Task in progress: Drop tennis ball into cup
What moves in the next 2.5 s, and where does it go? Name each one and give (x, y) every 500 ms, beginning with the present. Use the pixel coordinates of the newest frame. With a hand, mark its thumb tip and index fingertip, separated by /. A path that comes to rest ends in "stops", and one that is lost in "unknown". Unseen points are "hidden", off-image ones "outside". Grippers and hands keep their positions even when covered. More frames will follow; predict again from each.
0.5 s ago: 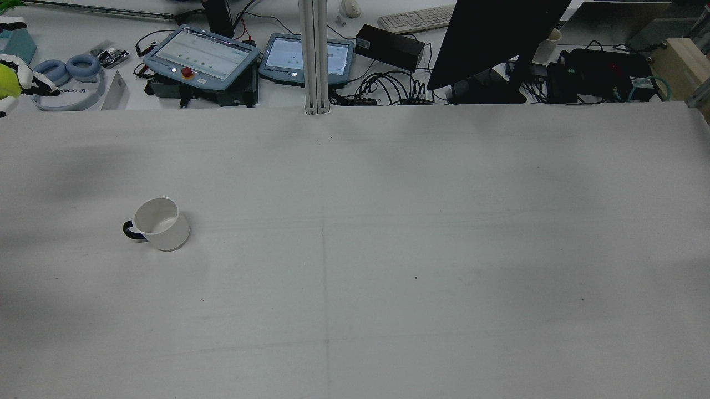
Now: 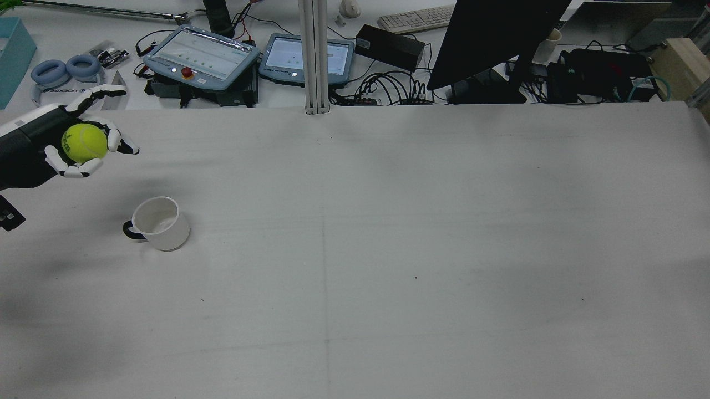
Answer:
yellow tennis ball: (84, 144) (117, 165) (135, 171) (144, 189) (153, 209) (160, 223)
black and white robot hand: (125, 93)/(135, 152) (160, 118)/(161, 173) (174, 121)/(183, 164) (139, 100)/(153, 136) (97, 76)/(117, 108) (68, 59)/(91, 88)

